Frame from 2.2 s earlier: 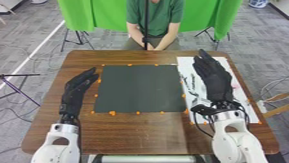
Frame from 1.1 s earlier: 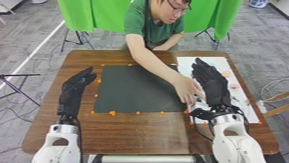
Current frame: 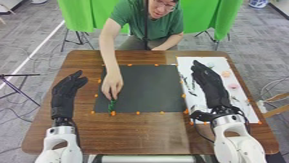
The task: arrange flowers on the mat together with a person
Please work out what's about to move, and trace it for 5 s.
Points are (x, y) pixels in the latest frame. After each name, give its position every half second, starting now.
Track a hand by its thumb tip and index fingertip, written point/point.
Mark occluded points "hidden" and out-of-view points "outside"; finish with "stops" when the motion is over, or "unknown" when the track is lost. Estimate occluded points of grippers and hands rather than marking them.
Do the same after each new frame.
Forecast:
olive green branched sprig: (237, 106) (237, 106) (237, 106) (237, 106) (237, 106) (236, 106) (236, 105) (236, 103) (179, 75) (138, 86) (135, 95)
left black-gloved robot hand: (87, 79)/(82, 71) (87, 80)/(81, 71) (86, 80)/(79, 71) (86, 81)/(79, 72) (86, 82)/(79, 74) (86, 84)/(79, 75) (86, 84)/(79, 76) (86, 85)/(79, 76) (77, 89)/(71, 80) (78, 90)/(72, 81) (81, 91)/(75, 82)
right black-gloved robot hand: (191, 74)/(192, 67) (191, 72)/(192, 64) (190, 69)/(193, 62) (213, 74)/(216, 67) (238, 86)/(244, 82) (238, 97)/(248, 91) (236, 98)/(246, 93) (235, 100)/(244, 95) (178, 71)/(186, 69) (139, 86)/(146, 82) (135, 95)/(143, 91)
human hand on the left: (115, 97)/(110, 99) (126, 76)/(122, 79) (136, 55)/(134, 58) (146, 47)/(146, 51) (149, 47)/(149, 50) stops

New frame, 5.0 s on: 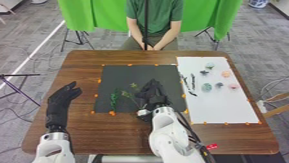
dark green forked stem: (189, 84) (189, 84) (189, 84) (189, 84) (189, 84) (189, 84) (189, 83) (188, 78) (174, 88) (159, 98) (159, 98)
left black-gloved robot hand: (81, 91)/(75, 82) (83, 91)/(77, 82) (84, 91)/(78, 82) (86, 89)/(80, 81) (88, 88)/(81, 79) (95, 81)/(88, 73) (93, 81)/(85, 72) stops
right black-gloved robot hand: (135, 95)/(143, 91) (134, 96)/(142, 91) (133, 95)/(141, 91) (150, 79)/(154, 73) (167, 62)/(166, 55) (203, 79)/(204, 70) (210, 88)/(209, 80) (209, 87)/(208, 81) (208, 88)/(207, 82) (208, 88)/(206, 82) (203, 83)/(206, 76)
human hand on the left: (149, 47)/(149, 50) (149, 47)/(149, 50) (149, 47)/(149, 50) (149, 46)/(148, 50) (149, 46)/(148, 50) (124, 38)/(121, 44) (174, 72)/(174, 80) (182, 73)/(179, 77) (154, 53)/(150, 56) (126, 33)/(122, 36) (132, 35)/(129, 40)
human hand on the right: (153, 47)/(151, 51) (153, 47)/(151, 51) (153, 47)/(151, 51) (152, 47)/(150, 51) (151, 47)/(149, 51) (148, 49)/(147, 52) (147, 49)/(146, 52) outside outside (147, 49)/(146, 53) (147, 49)/(146, 53)

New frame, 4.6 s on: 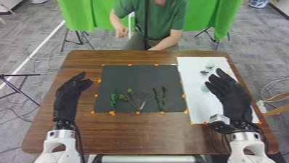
round teal flower: (207, 87) (207, 87) (207, 87) (207, 87) (207, 87) (204, 85) (198, 79) (192, 73) (157, 59) (106, 77) (99, 90)
left black-gloved robot hand: (92, 81)/(84, 72) (92, 82)/(84, 72) (92, 82)/(84, 73) (92, 82)/(84, 73) (91, 82)/(84, 73) (89, 82)/(82, 73) (83, 83)/(75, 74) (76, 83)/(69, 74) (68, 86)/(61, 77) (67, 88)/(59, 80) (68, 87)/(59, 79)
right black-gloved robot hand: (206, 84)/(209, 77) (202, 83)/(206, 75) (200, 83)/(205, 75) (204, 90)/(211, 81) (201, 92)/(208, 83) (199, 88)/(205, 80) (194, 82)/(198, 74) (189, 75)/(191, 69) (156, 62)/(155, 56) (106, 80)/(101, 73) (97, 93)/(90, 85)
human hand on the left: (127, 32)/(124, 36) (133, 36)/(131, 40) (138, 40)/(136, 44) stops

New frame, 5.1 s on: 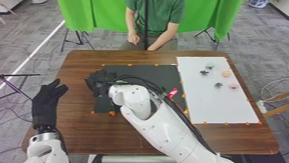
round teal flower: (99, 92) (100, 100) (97, 102) stops
small grey-blue flower: (219, 85) (219, 85) (219, 85) hidden hidden hidden hidden (146, 69) (133, 75) (121, 81) (116, 83)
left black-gloved robot hand: (68, 87)/(60, 79) (68, 87)/(60, 79) (68, 87)/(60, 79) (69, 87)/(61, 79) (70, 84)/(64, 77) (72, 81)/(66, 74) (74, 78)/(69, 71) (76, 76)/(71, 69) (75, 78)/(70, 71) (74, 80)/(69, 73) (73, 82)/(68, 75)
right black-gloved robot hand: (97, 95)/(89, 87) (98, 97)/(92, 87) (105, 84)/(101, 75) (145, 38)/(147, 29) (229, 49)/(231, 37) (221, 61)/(223, 51) (212, 73)/(214, 64) (206, 82)/(208, 73) (210, 75)/(211, 64) (215, 69)/(215, 56) (223, 70)/(226, 59)
human hand on the left: (138, 40)/(136, 44) (138, 40)/(136, 44) (138, 40)/(136, 44) (135, 40)/(133, 44) (122, 42)/(122, 47) (132, 50)/(131, 55) (141, 58)/(139, 63) (148, 62)/(146, 67) (146, 49)/(143, 53) (143, 35)/(141, 39) (142, 30)/(140, 34)

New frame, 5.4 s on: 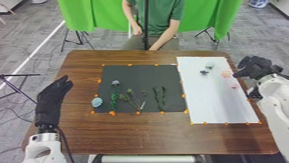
pink flower: (233, 86) (233, 86) hidden (152, 53) (122, 78) (120, 88) (121, 91) (121, 93) stops
left black-gloved robot hand: (72, 83)/(67, 76) (73, 84)/(68, 76) (72, 85)/(66, 78) (71, 88)/(66, 81) (73, 88)/(67, 81) (77, 86)/(72, 79) (78, 86)/(73, 78) (79, 86)/(73, 79) (78, 86)/(72, 79) (77, 85)/(72, 78) (76, 83)/(71, 76)
right black-gloved robot hand: (233, 76)/(238, 67) (232, 86)/(235, 78) (225, 81)/(226, 75) (171, 60)/(168, 53) (125, 80)/(119, 72) (121, 90)/(116, 82) (123, 85)/(119, 76) (125, 78)/(122, 69) (153, 60)/(151, 48) (198, 61)/(199, 49) (210, 92)/(213, 85)
human hand on the left: (142, 31)/(140, 34) (142, 31)/(140, 34) (142, 31)/(140, 34) (142, 31)/(140, 34) (142, 31)/(140, 34) (142, 31)/(140, 34) (142, 31)/(140, 34) (142, 31)/(140, 34) (130, 31)/(127, 34) (139, 43)/(136, 47) (191, 65)/(188, 70)

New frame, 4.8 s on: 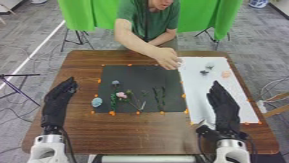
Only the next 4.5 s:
dark blue star-shaped flower: (204, 72) (204, 72) (165, 84) (140, 91) stops
left black-gloved robot hand: (76, 84)/(73, 77) (76, 82)/(70, 75) (79, 81)/(72, 74) (80, 81)/(74, 73) stops
right black-gloved robot hand: (207, 95)/(210, 88) (213, 87)/(216, 80) (210, 76)/(213, 69) (210, 69)/(213, 61) (210, 67)/(215, 56) (212, 67)/(218, 53) (218, 72)/(222, 60) (224, 77)/(226, 67) (224, 77)/(226, 68) (201, 64)/(200, 57)
human hand on the left: (180, 61)/(178, 67) (207, 71)/(204, 75) (169, 78)/(165, 83) (134, 60)/(129, 67) (132, 32)/(130, 38) (142, 31)/(143, 35) stops

